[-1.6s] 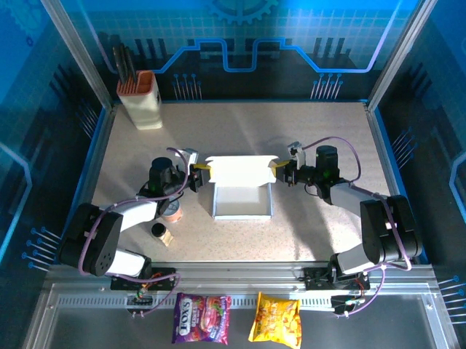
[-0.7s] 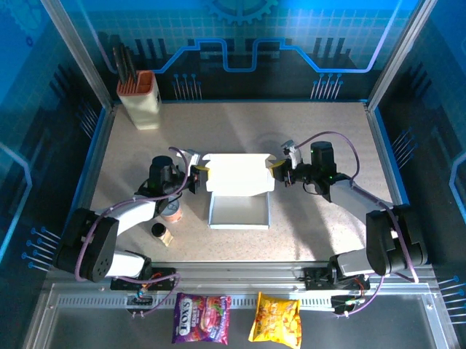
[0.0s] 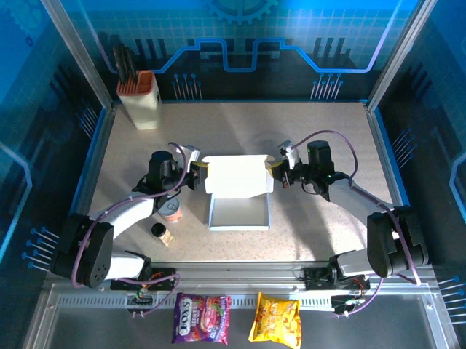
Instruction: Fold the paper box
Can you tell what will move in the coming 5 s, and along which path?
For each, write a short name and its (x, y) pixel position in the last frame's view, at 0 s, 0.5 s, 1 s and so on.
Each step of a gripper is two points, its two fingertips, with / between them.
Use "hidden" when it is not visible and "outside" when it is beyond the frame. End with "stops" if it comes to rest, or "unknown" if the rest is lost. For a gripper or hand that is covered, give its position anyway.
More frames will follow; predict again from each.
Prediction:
light blue paper box: (239, 193) (239, 193) (239, 193) (240, 192) (238, 192) (235, 182) (236, 168) (237, 164) (238, 167) stops
robot's left gripper: (207, 167)/(209, 168) (207, 168)/(209, 169) (207, 169)/(210, 171) (209, 170)/(209, 170) (208, 169)/(209, 169) (207, 160)/(207, 160) (211, 143)/(211, 143) (212, 140)/(216, 141) (212, 148)/(215, 148) (214, 153)/(214, 153) (214, 152)/(215, 152)
robot's right gripper: (270, 169)/(270, 169) (270, 169)/(270, 169) (270, 169)/(270, 169) (270, 168)/(271, 167) (270, 167)/(270, 167) (266, 158)/(266, 158) (267, 147)/(267, 147) (266, 144)/(266, 144) (265, 150)/(266, 150) (266, 155)/(267, 155) (267, 155)/(267, 155)

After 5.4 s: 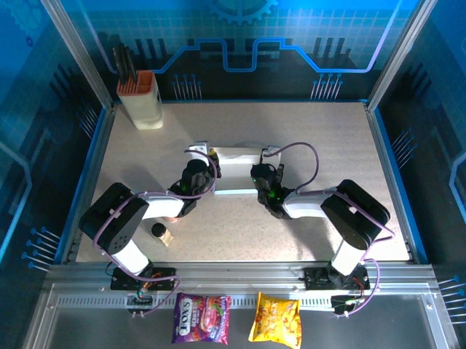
light blue paper box: (240, 171) (237, 174) (235, 176) (233, 177) (233, 177) (233, 177) (233, 178) (233, 178) (233, 178) (233, 179) (235, 188)
robot's left gripper: (214, 153)/(214, 153) (213, 165)/(215, 165) (203, 174)/(211, 174) (196, 173)/(207, 172) (215, 174)/(224, 174) (215, 182)/(224, 181) (216, 185)/(225, 185) (212, 181)/(222, 181) (199, 183)/(211, 181) (207, 187)/(213, 186) (211, 196)/(216, 195)
robot's right gripper: (267, 156)/(267, 156) (266, 167)/(267, 167) (262, 176)/(262, 176) (261, 178)/(261, 178) (258, 184)/(265, 183) (262, 184)/(271, 182) (255, 175)/(264, 174) (256, 182)/(266, 180) (255, 183)/(263, 182) (255, 183)/(260, 182) (262, 194)/(265, 194)

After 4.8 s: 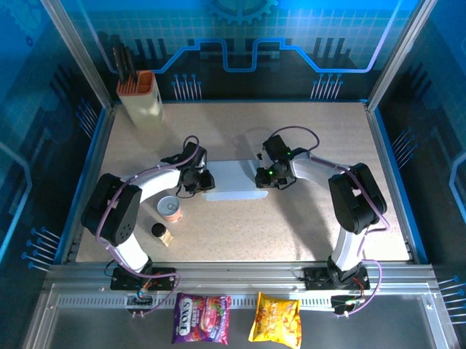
light blue paper box: (233, 180) (238, 201) (239, 201) (235, 202) (232, 203) (231, 206) (233, 209) stops
robot's left gripper: (208, 188)/(213, 187) (210, 209)/(216, 208) (211, 210)/(217, 209) (203, 213)/(216, 210) (214, 179)/(230, 180) (229, 186)/(239, 187) (218, 187)/(228, 190) (218, 189)/(224, 191) stops
robot's right gripper: (258, 185)/(261, 185) (262, 211)/(268, 210) (262, 210)/(270, 209) (259, 206)/(266, 205) (257, 204)/(263, 203) (259, 205)/(265, 204) (261, 208)/(267, 206) (262, 209)/(268, 207) (262, 209)/(268, 207) (262, 206)/(269, 204) (251, 218)/(255, 206)

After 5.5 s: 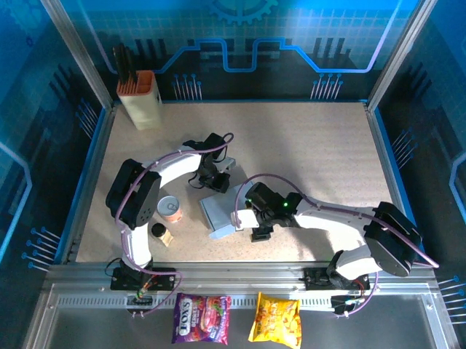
light blue paper box: (232, 209) (231, 207) (230, 203) (230, 200) (235, 197) (245, 196) (250, 199) (247, 200) (244, 202) stops
robot's left gripper: (222, 190)/(224, 191) (221, 189)/(223, 190) (221, 188)/(223, 189) (221, 188)/(223, 188) (218, 174)/(225, 177) (209, 156)/(221, 166) (217, 182)/(222, 204) (220, 188)/(223, 207) (221, 195)/(222, 204) stops
robot's right gripper: (252, 234)/(248, 212) (247, 226)/(242, 205) (242, 215)/(238, 199) (239, 208)/(236, 198) (241, 202)/(240, 194) (253, 196)/(252, 188) (255, 198)/(255, 190) (249, 201)/(249, 192) (246, 202)/(246, 192) (262, 196)/(261, 182) (270, 197)/(269, 186)

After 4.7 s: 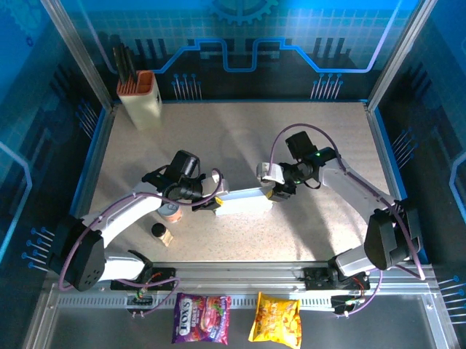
light blue paper box: (243, 201) (242, 201) (226, 203) stops
robot's left gripper: (221, 195)/(222, 203) (221, 193)/(222, 204) (226, 182)/(227, 201) (227, 192)/(228, 207) (228, 188)/(229, 204) (223, 190)/(225, 206) (222, 193)/(223, 205) stops
robot's right gripper: (268, 196)/(267, 182) (269, 196)/(268, 189) (254, 198)/(254, 191) (250, 198)/(249, 192) (250, 197)/(250, 191) (250, 197)/(249, 191) (250, 197)/(249, 191) (250, 198)/(250, 191) (255, 189)/(258, 178) (258, 190)/(266, 183) (257, 190)/(262, 186)

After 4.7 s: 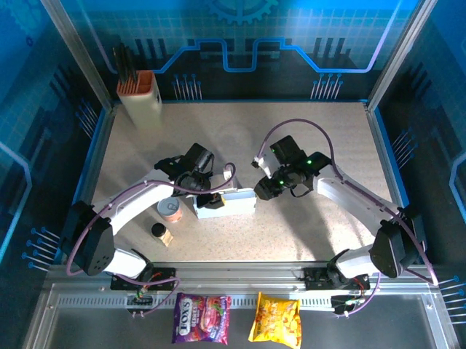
robot's left gripper: (223, 196)/(224, 203) (223, 195)/(224, 203) (223, 195)/(224, 203) (223, 195)/(224, 203) (223, 195)/(224, 203) (223, 195)/(224, 203) (223, 195)/(224, 203) (224, 195)/(224, 203) (223, 193)/(225, 202) (219, 184)/(223, 198) (193, 179)/(207, 188)

